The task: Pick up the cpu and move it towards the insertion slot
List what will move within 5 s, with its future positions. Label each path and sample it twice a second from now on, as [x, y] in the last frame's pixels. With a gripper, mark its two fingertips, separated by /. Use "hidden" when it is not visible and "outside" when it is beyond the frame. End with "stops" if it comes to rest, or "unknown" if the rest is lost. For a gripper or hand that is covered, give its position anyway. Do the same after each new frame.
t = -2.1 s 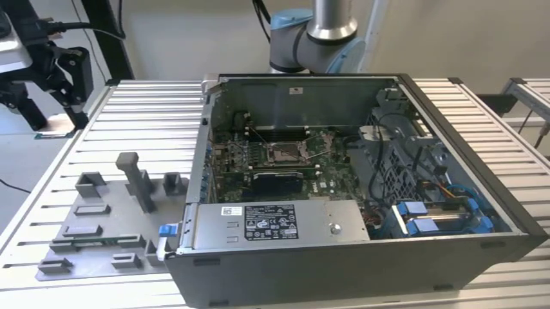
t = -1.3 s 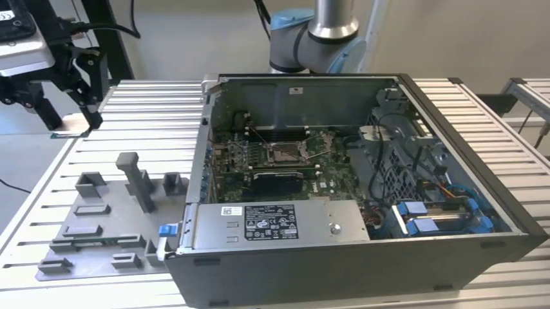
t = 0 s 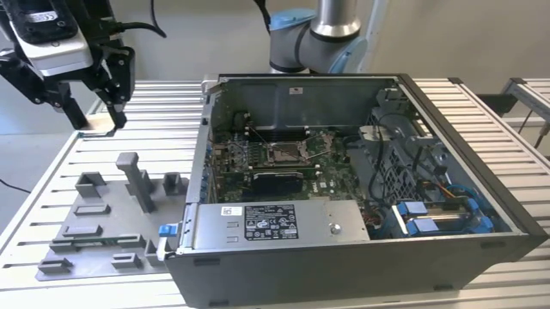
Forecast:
square silver CPU chip: [99, 124] [113, 124] [128, 124] [141, 124] [157, 123] [174, 122] [189, 122] [202, 122] [225, 121] [241, 121] [256, 121]
black two-finger gripper: [82, 126]/[121, 124] [96, 125]/[135, 124] [111, 125]/[150, 124] [124, 125]/[162, 124] [139, 125]/[177, 124] [156, 125]/[194, 123] [171, 124]/[209, 123] [184, 124]/[222, 123] [206, 124]/[243, 123] [222, 123]/[259, 122] [238, 123]/[275, 122]

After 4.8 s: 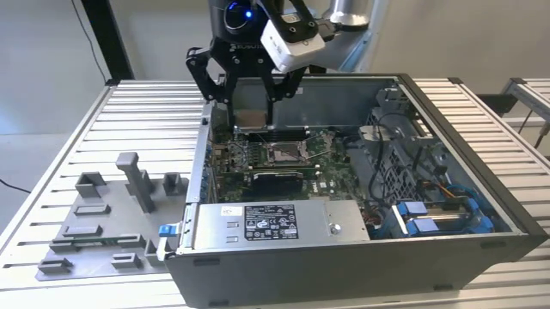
square silver CPU chip: [250, 121] [265, 120] [281, 119] [295, 119] [304, 119] [310, 118] [310, 118] [308, 113] [305, 108] [302, 102] [299, 98]
black two-finger gripper: [231, 123]/[269, 122] [247, 122]/[284, 121] [263, 122]/[299, 121] [277, 122]/[312, 121] [286, 122]/[322, 121] [292, 122]/[327, 120] [292, 121]/[327, 119] [291, 117]/[324, 115] [288, 111]/[321, 110] [286, 105]/[317, 104] [284, 100]/[314, 100]

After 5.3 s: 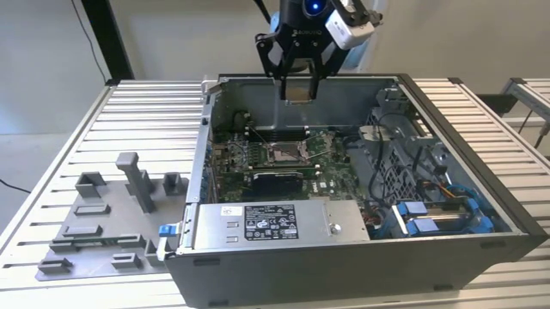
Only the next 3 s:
square silver CPU chip: [297, 95] [296, 93] [294, 91] [293, 89] stops
black two-finger gripper: [283, 98]/[312, 97] [281, 96]/[310, 95] [280, 94]/[308, 93] [279, 92]/[306, 91] stops

